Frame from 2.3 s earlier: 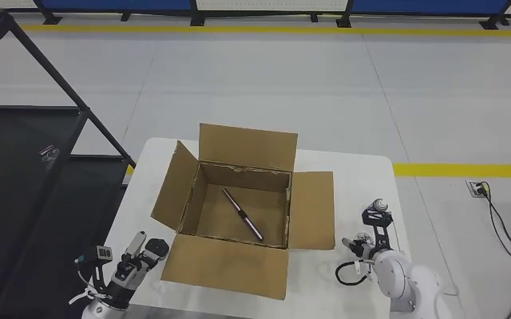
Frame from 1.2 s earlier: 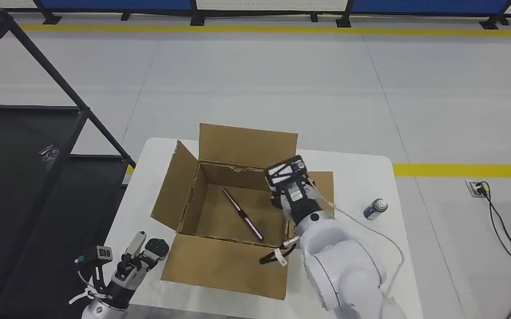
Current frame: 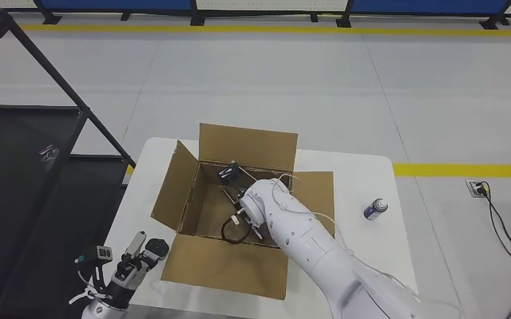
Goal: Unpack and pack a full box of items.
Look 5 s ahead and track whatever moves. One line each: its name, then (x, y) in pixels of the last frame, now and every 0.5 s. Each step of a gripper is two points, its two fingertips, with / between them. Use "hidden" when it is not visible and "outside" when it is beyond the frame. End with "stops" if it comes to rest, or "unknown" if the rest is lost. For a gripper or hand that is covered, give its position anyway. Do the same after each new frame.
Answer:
small blue spray can: (375, 210) (375, 210) (375, 210) (375, 210) (375, 210) (375, 210) (379, 204) (333, 189) hidden hidden hidden
robot's right gripper: (236, 203)/(251, 193) (232, 206)/(256, 190) (223, 200)/(247, 182) (281, 189)/(332, 176) (365, 216)/(418, 228) (357, 202)/(403, 216) (369, 198)/(390, 205) (345, 164)/(361, 164) (243, 188)/(254, 180) (250, 201)/(262, 195) (247, 206)/(271, 193)

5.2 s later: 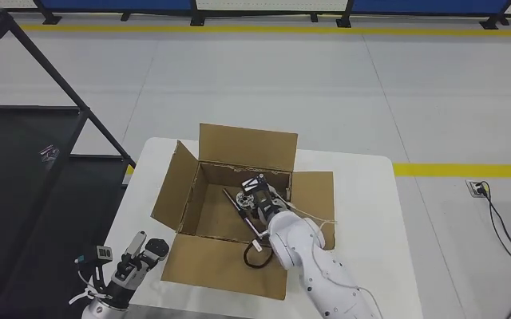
robot's left gripper: (163, 242)/(140, 233) (146, 228)/(119, 219) (170, 213)/(154, 204) (193, 218)/(192, 205) (198, 221)/(199, 205) (196, 218)/(196, 199) (194, 216)/(195, 193) (188, 213)/(180, 192) (146, 253)/(138, 227) (175, 286)/(163, 258) (185, 266)/(156, 241)
robot's right gripper: (247, 204)/(272, 191) (240, 195)/(288, 178) (273, 189)/(318, 180) (333, 194)/(350, 202) (311, 202)/(317, 193) (254, 189)/(272, 180) (232, 196)/(262, 185) (233, 188)/(263, 178) (243, 174)/(272, 168) (302, 133)/(319, 150) (288, 129)/(298, 144)

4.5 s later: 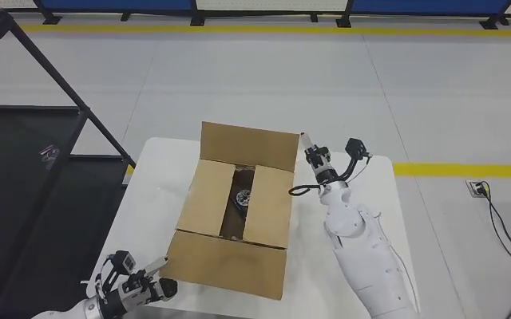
cardboard box: (236, 210) (235, 207) (237, 199) (236, 207) stops
robot's left gripper: (175, 286)/(163, 258) (185, 266)/(156, 241) (192, 235)/(160, 213) (202, 217)/(185, 198) (207, 212)/(195, 191) (206, 208)/(198, 187) (212, 205)/(208, 184) (181, 196)/(163, 178) (152, 199)/(125, 181) (161, 212)/(140, 184) (176, 198)/(156, 169)
robot's right gripper: (302, 133)/(319, 150) (288, 129)/(298, 144) (292, 143)/(293, 143) (272, 156)/(283, 156) (264, 161)/(276, 163) (250, 167)/(259, 182) (251, 181)/(258, 195) (259, 180)/(266, 195) stops

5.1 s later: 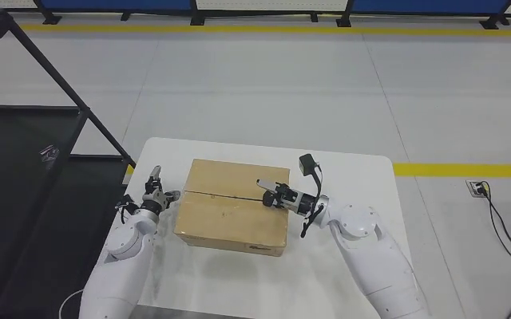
clear tape strip: (170, 191) (163, 183) (155, 180) (148, 176) (145, 172) (156, 171) (179, 174) (201, 177) (220, 181) (229, 187) (233, 193)
robot's left gripper: (175, 195)/(157, 166) (162, 174)/(132, 151) (142, 170)/(106, 151) (129, 164)/(84, 149) (129, 155)/(79, 143) (154, 151)/(111, 140) (191, 158)/(165, 147) (219, 164)/(204, 152) (239, 172)/(232, 159) (252, 178)/(251, 165) (264, 183)/(267, 171)
robot's right gripper: (259, 180)/(266, 195) (259, 180)/(266, 195) (259, 180)/(266, 195) (261, 177)/(266, 194) (277, 175)/(276, 190) (304, 182)/(294, 195) (312, 186)/(300, 199) (319, 192)/(306, 203) (327, 198)/(312, 209) (332, 202)/(315, 212) (335, 204)/(317, 214)

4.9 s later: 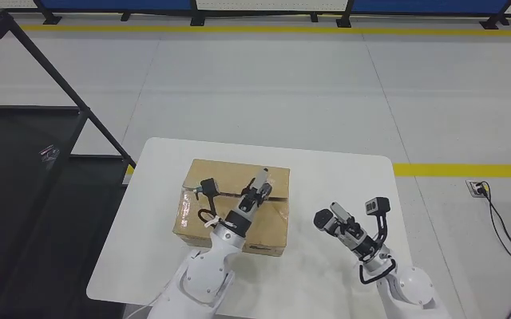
robot's left gripper: (262, 182)/(265, 170) (270, 185)/(275, 172) (279, 188)/(287, 175) (237, 162)/(221, 150) (150, 179)/(112, 170) (158, 189)/(122, 178) (157, 185)/(122, 174) (160, 184)/(126, 172) (148, 188)/(113, 176) (143, 195)/(107, 184) (147, 200)/(115, 187)
robot's right gripper: (335, 204)/(317, 214) (338, 205)/(319, 215) (342, 206)/(322, 216) (341, 200)/(320, 206) (317, 191)/(302, 199) (260, 171)/(260, 189) (268, 172)/(272, 196) (272, 174)/(276, 199) (259, 168)/(262, 190) (222, 161)/(234, 185) (193, 170)/(214, 194)

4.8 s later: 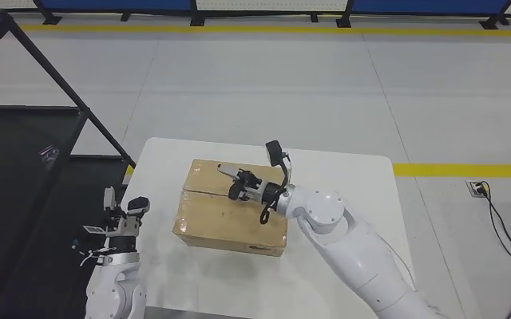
robot's left gripper: (142, 200)/(107, 188) (148, 202)/(115, 190) (144, 205)/(111, 193) (148, 201)/(115, 188) (152, 198)/(121, 184) (157, 194)/(128, 179) (159, 192)/(130, 177) (159, 191)/(131, 176) (164, 190)/(137, 174) (167, 189)/(142, 173) (168, 188)/(143, 172)
robot's right gripper: (220, 164)/(233, 189) (178, 176)/(193, 188) (186, 187)/(187, 187) (193, 192)/(193, 192) (202, 191)/(202, 192) (209, 191)/(210, 192) (223, 193)/(223, 193) (239, 195)/(239, 195) (260, 194)/(260, 194) (282, 193)/(283, 193) (290, 195)/(290, 196)

